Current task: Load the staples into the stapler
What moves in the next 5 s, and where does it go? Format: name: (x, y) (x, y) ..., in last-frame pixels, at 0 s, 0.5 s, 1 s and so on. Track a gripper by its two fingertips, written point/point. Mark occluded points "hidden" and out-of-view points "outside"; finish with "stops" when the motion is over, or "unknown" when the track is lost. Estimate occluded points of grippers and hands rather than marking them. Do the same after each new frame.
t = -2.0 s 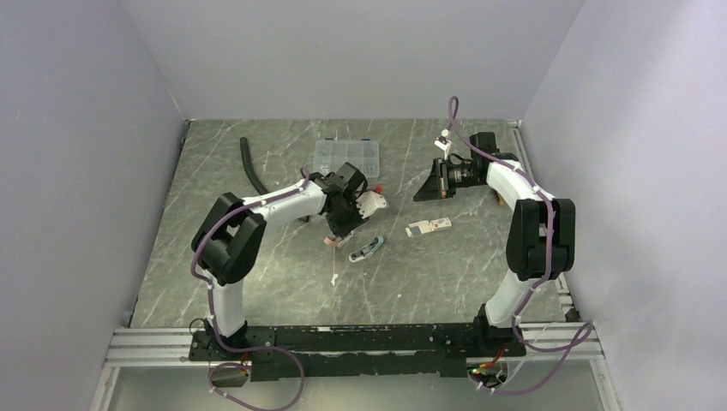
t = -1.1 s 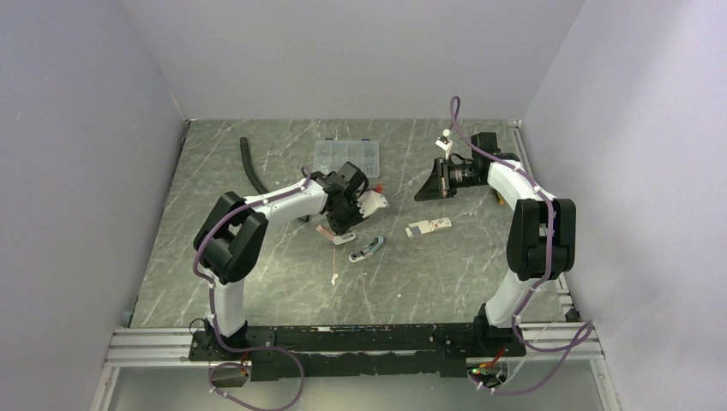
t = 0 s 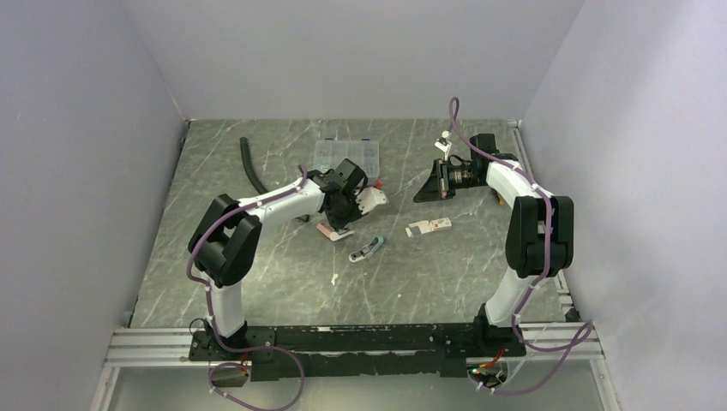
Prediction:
robot's left gripper: (343, 227)/(343, 227) (342, 222)/(342, 223) (340, 221)/(340, 222) (330, 200)/(341, 224) (319, 199)/(334, 219) (337, 218)/(344, 233) (339, 228)/(342, 235) (342, 241)/(344, 246) (344, 230)/(345, 231) (326, 238)/(329, 243) (322, 236)/(324, 243)

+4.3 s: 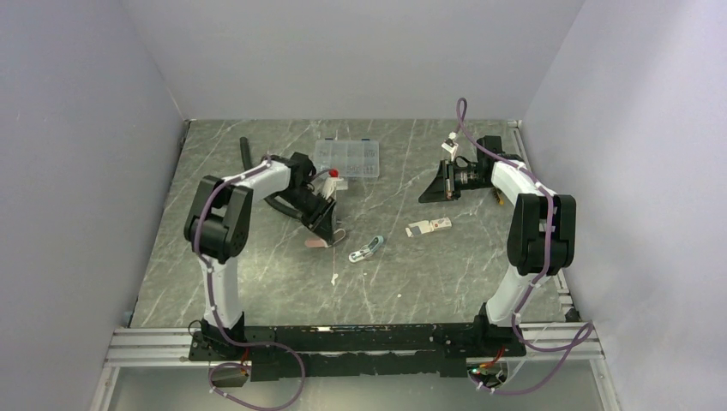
robot's left gripper: (332, 240)/(334, 242) (322, 243)/(324, 250) (322, 232)/(323, 239) (326, 235)/(326, 243) (324, 235)/(323, 251) (315, 217)/(322, 247) (299, 206)/(314, 223) (293, 231)/(309, 234) (303, 237)/(314, 235) (300, 235)/(311, 232) (299, 235)/(309, 231)
robot's right gripper: (419, 199)/(420, 199) (419, 199)/(420, 199) (419, 199)/(420, 199) (421, 199)/(421, 199) (422, 199)/(422, 199) (426, 197)/(427, 197) (431, 205)/(432, 205) (430, 207)/(431, 207) (386, 206)/(387, 204) (340, 241)/(341, 233) (329, 243)/(328, 235)

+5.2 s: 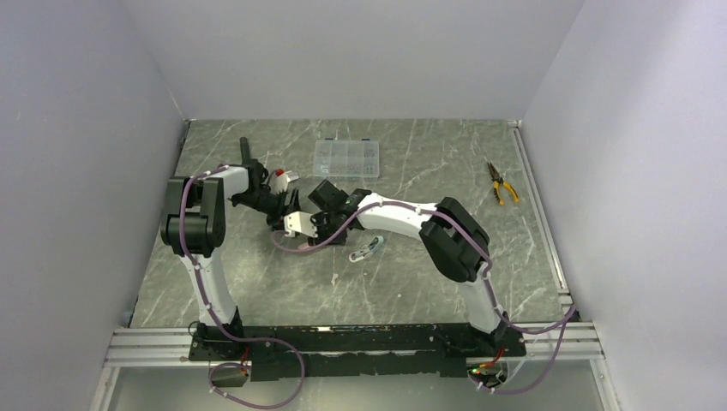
robot's left gripper: (298, 235)/(309, 231) (289, 233)/(300, 237) (304, 241)/(310, 253) (307, 246)/(307, 247) (301, 245)/(300, 247) (302, 234)/(301, 237) (303, 233)/(295, 248) (309, 231)/(297, 253) (319, 237)/(319, 237) (306, 219)/(312, 237) (301, 229)/(318, 240)
robot's right gripper: (329, 244)/(328, 236) (336, 221)/(340, 215) (335, 214)/(340, 211) (349, 212)/(354, 210) (374, 194)/(378, 192) (384, 199)/(389, 198) (384, 199)/(388, 197) (384, 199)/(389, 197) (374, 189)/(377, 187) (371, 197)/(374, 194) (375, 201)/(378, 198)

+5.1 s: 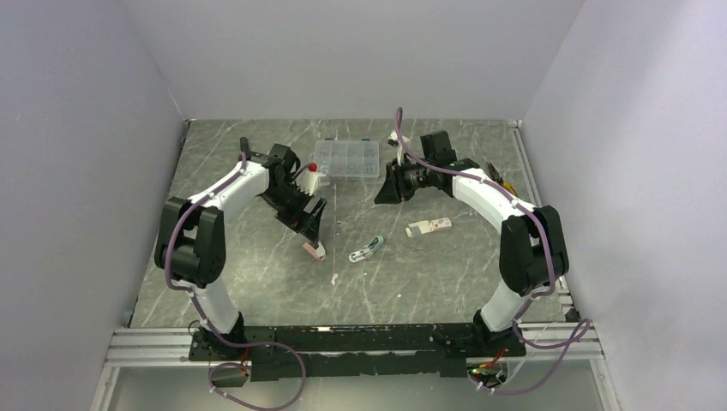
robot's left gripper: (300, 232)/(318, 242) (303, 243)/(319, 249) (296, 251)/(308, 260) (311, 250)/(321, 255) (319, 242)/(332, 248) (317, 242)/(327, 254) (311, 234)/(315, 241) (327, 184)/(332, 192) (336, 191)/(340, 199) (336, 191)/(340, 200) (334, 194)/(341, 211)
robot's right gripper: (375, 201)/(378, 198) (376, 201)/(379, 199) (365, 210)/(368, 208) (355, 222)/(356, 221) (377, 205)/(379, 203) (383, 207)/(385, 205) (382, 201)/(385, 199) (356, 186)/(362, 184) (341, 186)/(348, 182) (336, 193)/(341, 190) (342, 197)/(342, 196)

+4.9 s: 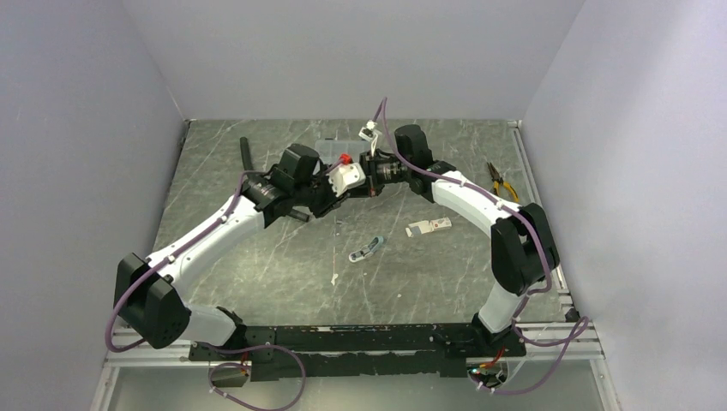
robot's left gripper: (335, 194)/(340, 204) (330, 183)/(340, 209) (352, 202)/(352, 225) (356, 207)/(355, 218) (356, 210)/(356, 214) (352, 199)/(352, 204) stops
robot's right gripper: (340, 196)/(340, 195) (354, 207)/(355, 204) (358, 207)/(359, 204) (360, 210)/(360, 207) (359, 212)/(361, 203) (367, 204)/(373, 193) (363, 204)/(365, 199) (362, 206)/(363, 205) (363, 208)/(363, 208) (368, 212)/(368, 211) (381, 206)/(381, 206)

